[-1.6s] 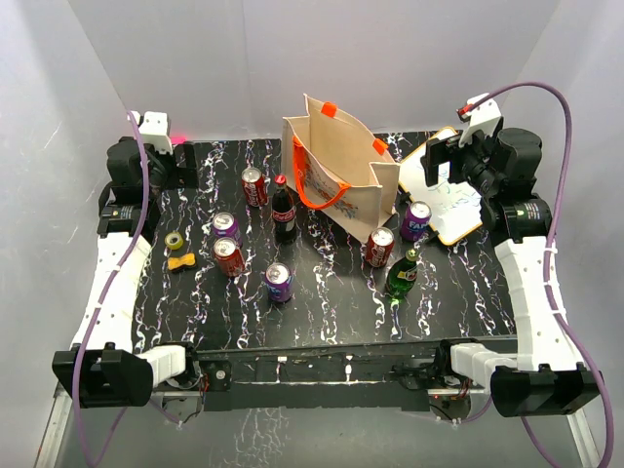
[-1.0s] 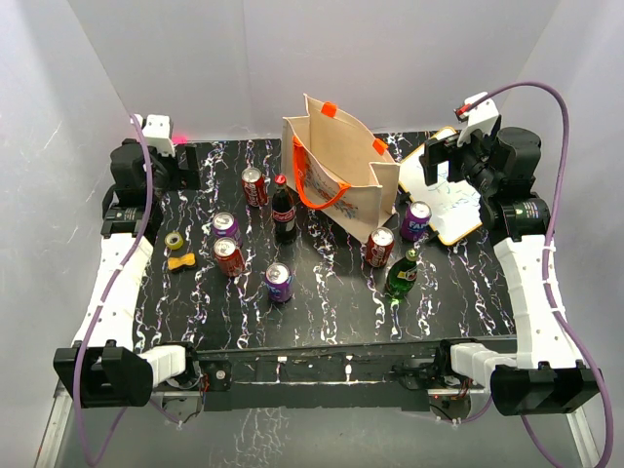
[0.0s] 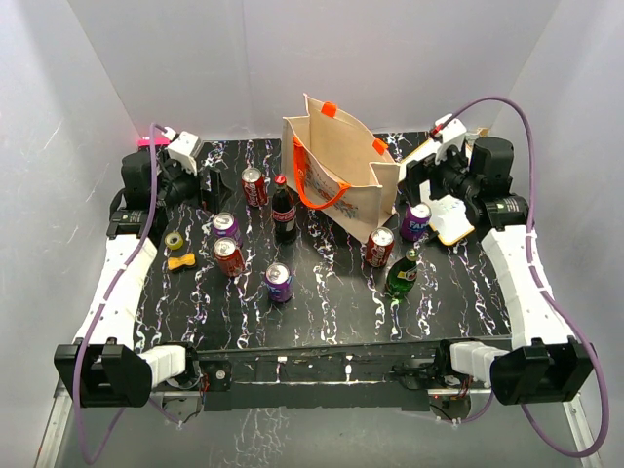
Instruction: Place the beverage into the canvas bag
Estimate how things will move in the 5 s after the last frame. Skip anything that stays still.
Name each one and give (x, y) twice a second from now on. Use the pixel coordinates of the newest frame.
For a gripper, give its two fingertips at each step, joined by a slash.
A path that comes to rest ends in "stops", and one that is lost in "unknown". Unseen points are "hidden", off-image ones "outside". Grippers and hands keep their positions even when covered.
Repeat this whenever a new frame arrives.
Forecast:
canvas bag with orange handles: (338, 171) (338, 171) (338, 171) (336, 175) (330, 186) (326, 197) (327, 211) (328, 225) stops
robot's left gripper: (203, 177)/(234, 190) (206, 180)/(236, 193) (208, 182)/(237, 194) (209, 183)/(238, 195) (213, 186)/(241, 198) (222, 185)/(250, 198) (223, 183)/(251, 196) stops
robot's right gripper: (398, 183)/(431, 166) (355, 194)/(377, 169) (331, 198)/(346, 170) (325, 193)/(328, 190) (310, 188)/(313, 185) (308, 208)/(312, 206) (298, 235)/(302, 231) (320, 200)/(332, 187) (387, 176)/(416, 166) (405, 205)/(435, 198) (410, 208)/(438, 203)

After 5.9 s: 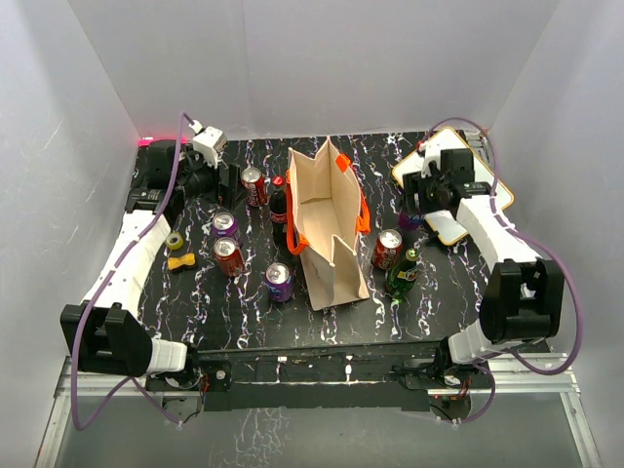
purple Fanta can: (412, 213) (373, 143) (335, 172) (329, 191) (340, 194) (335, 194) (330, 195) (329, 196) (328, 196) (329, 195) (334, 194)
robot's left gripper: (222, 179)/(250, 192) (248, 172)/(273, 185) (279, 200)/(294, 204) (300, 210)/(307, 210) (314, 218)/(315, 219) (308, 223)/(313, 226) (297, 223)/(312, 229) (293, 217)/(303, 220) (299, 221)/(300, 221) (296, 223)/(296, 223) (293, 228)/(294, 228)
robot's right gripper: (406, 206)/(429, 202) (371, 139)/(393, 125) (318, 170)/(331, 149) (326, 192)/(341, 174) (339, 196)/(355, 176) (326, 196)/(341, 175) (324, 195)/(339, 174) (321, 199)/(335, 179) (319, 200)/(333, 179) (321, 205)/(335, 186) (325, 198)/(342, 181)

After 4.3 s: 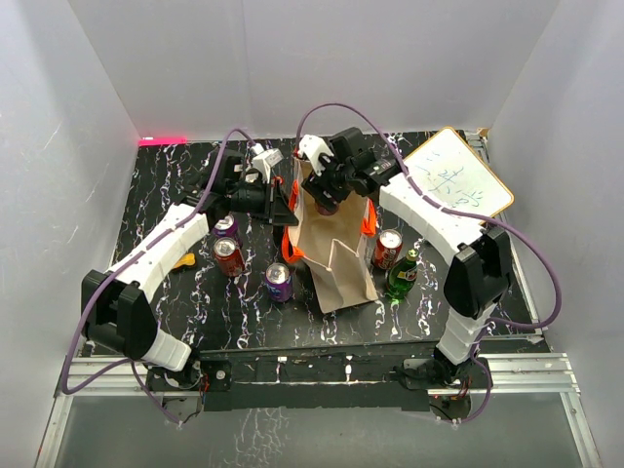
robot's right gripper: (320, 201)/(333, 181) (321, 205)/(337, 186) (331, 193)/(349, 177) (332, 200)/(350, 184) (331, 203)/(348, 187) (328, 201)/(346, 186) (327, 201)/(346, 185) (327, 202)/(347, 184) (326, 199)/(347, 181) (331, 189)/(352, 168) (380, 200)/(403, 176)

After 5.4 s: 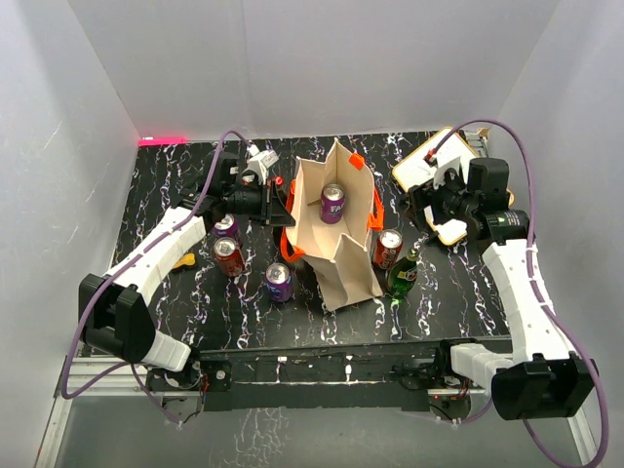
red Coca-Cola can: (386, 249) (386, 249) (386, 249) (386, 247) (402, 207) (374, 176) (347, 174) (330, 204) (327, 205) (324, 207) (319, 209)
robot's right gripper: (405, 212)/(432, 196) (389, 233)/(410, 218) (380, 250)/(400, 234) (381, 247)/(398, 234) (394, 215)/(415, 202) (392, 152)/(415, 135) (332, 191)/(342, 168) (327, 206)/(336, 186) (317, 210)/(325, 189) (313, 211)/(322, 192) (310, 211)/(322, 194)

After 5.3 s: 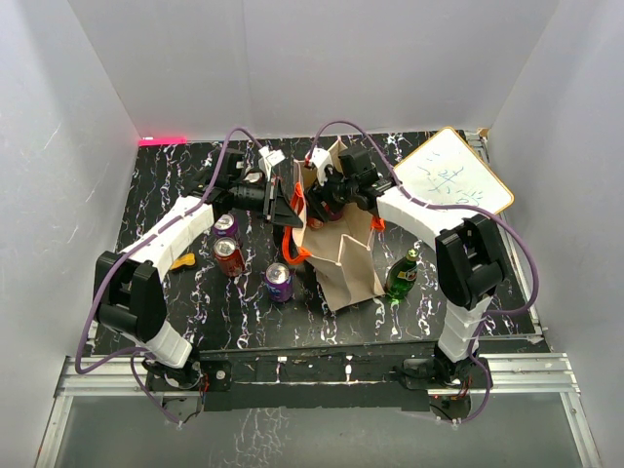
red Coca-Cola can: (317, 210) (315, 209) (314, 207) (315, 210) (319, 221) (324, 232) stops
robot's right gripper: (310, 211)/(323, 195) (308, 210)/(320, 193) (307, 209)/(320, 191) (307, 210)/(319, 192) (306, 209)/(320, 190) (306, 206)/(320, 186) (312, 210)/(327, 191) (323, 228)/(340, 208) (320, 242)/(338, 223) (321, 249)/(339, 231) (319, 246)/(335, 229)

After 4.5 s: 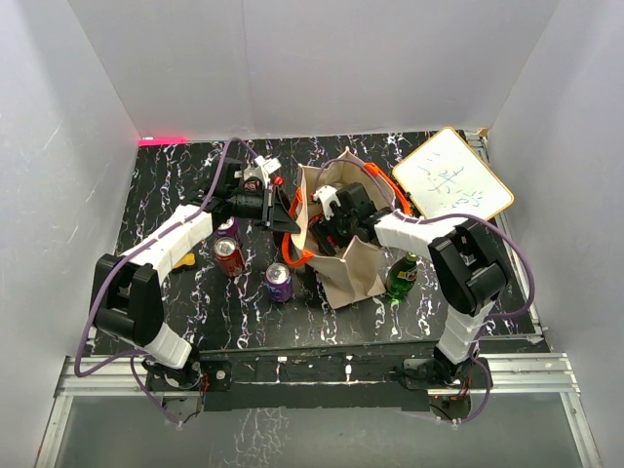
red Coca-Cola can: (326, 233) (324, 231) (327, 225) (328, 216) (329, 205) (320, 203) (317, 207) stops
robot's right gripper: (321, 249)/(339, 231) (319, 246)/(335, 229) (319, 230)/(334, 213) (326, 216)/(342, 199) (323, 200)/(340, 183) (310, 205)/(324, 187) (308, 210)/(319, 192) stops

